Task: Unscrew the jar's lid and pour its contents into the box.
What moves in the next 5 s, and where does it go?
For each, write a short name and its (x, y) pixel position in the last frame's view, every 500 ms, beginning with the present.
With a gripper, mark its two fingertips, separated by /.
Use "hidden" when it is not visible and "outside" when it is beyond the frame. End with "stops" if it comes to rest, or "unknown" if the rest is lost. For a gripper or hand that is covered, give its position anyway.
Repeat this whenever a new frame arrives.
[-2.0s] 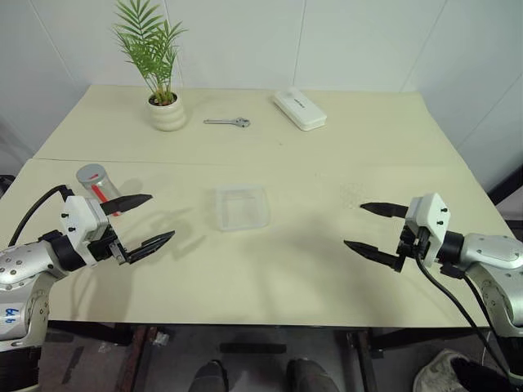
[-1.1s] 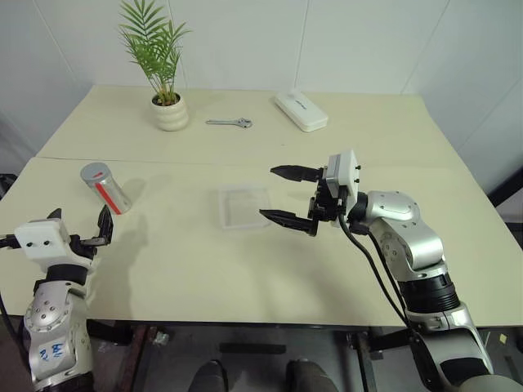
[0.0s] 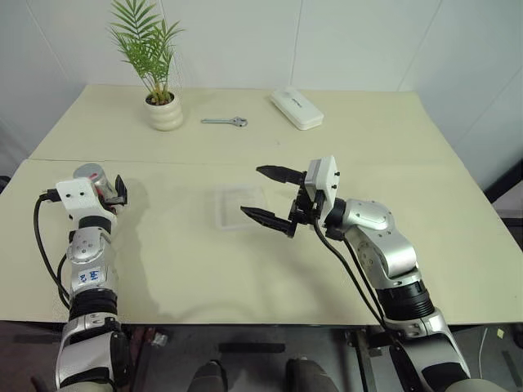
silver jar with red stripe: (105, 194) (108, 190) (181, 190) (236, 197) (245, 205) (247, 212) (250, 222) (245, 219) stops
grey lid with red mark: (91, 174) (97, 171) (175, 167) (234, 173) (244, 181) (245, 187) (249, 198) (244, 196) stops
left gripper: (78, 177)/(119, 174) (90, 180)/(119, 176) (175, 176)/(195, 186) (236, 182)/(251, 200) (247, 190)/(260, 209) (251, 196)/(263, 217) (258, 204)/(267, 230) (253, 202)/(262, 226) stops
right gripper: (256, 168)/(240, 207) (257, 170)/(241, 208) (255, 156)/(236, 192) (251, 153)/(231, 186) (247, 159)/(229, 191) (241, 172)/(233, 201) (239, 180)/(241, 214) (238, 165)/(235, 206) (233, 169)/(227, 213) (244, 168)/(239, 212) (285, 162)/(279, 198)

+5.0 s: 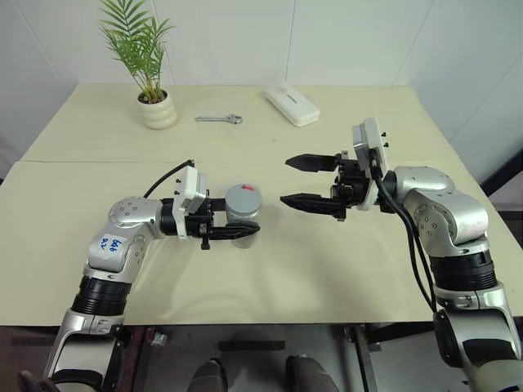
silver jar with red stripe: (244, 220) (248, 222) (248, 221) (248, 220) (248, 220) (248, 220) (247, 219) (243, 219) (241, 201) (224, 180) (197, 156)
grey lid with red mark: (244, 199) (248, 200) (248, 199) (247, 198) (247, 198) (248, 198) (246, 197) (294, 172) (325, 208) (330, 218) (332, 219)
left gripper: (253, 204)/(261, 228) (257, 206)/(265, 230) (257, 205)/(265, 229) (256, 204)/(264, 228) (256, 204)/(264, 228) (257, 204)/(265, 229) (255, 203)/(263, 227) (251, 205)/(259, 228) (248, 189)/(260, 210) (229, 171)/(242, 191) (200, 149)/(215, 169)
right gripper: (285, 162)/(279, 198) (226, 160)/(216, 204) (227, 168)/(221, 212) (240, 171)/(236, 212) (241, 172)/(237, 214) (239, 174)/(236, 215) (233, 179)/(230, 210) (286, 157)/(276, 176) (327, 193)/(311, 207) (322, 195)/(303, 217) (299, 185)/(284, 218)

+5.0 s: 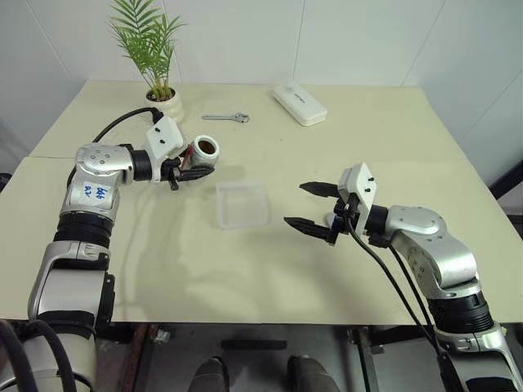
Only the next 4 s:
silver jar with red stripe: (197, 156) (208, 155) (223, 156) (198, 159) (140, 174) (91, 187) (93, 190) (95, 192) (92, 196)
left gripper: (200, 149)/(215, 169) (211, 149)/(225, 159) (224, 155)/(241, 152) (196, 159)/(215, 155) (131, 172)/(155, 167) (76, 183)/(104, 178) (95, 193)/(123, 203) (114, 204)/(142, 228) (145, 193)/(168, 230)
right gripper: (299, 185)/(284, 218) (303, 189)/(286, 219) (302, 188)/(283, 217) (300, 187)/(282, 216) (300, 187)/(283, 218) (299, 187)/(284, 220) (305, 189)/(293, 225) (311, 192)/(302, 230) (320, 194)/(313, 234)

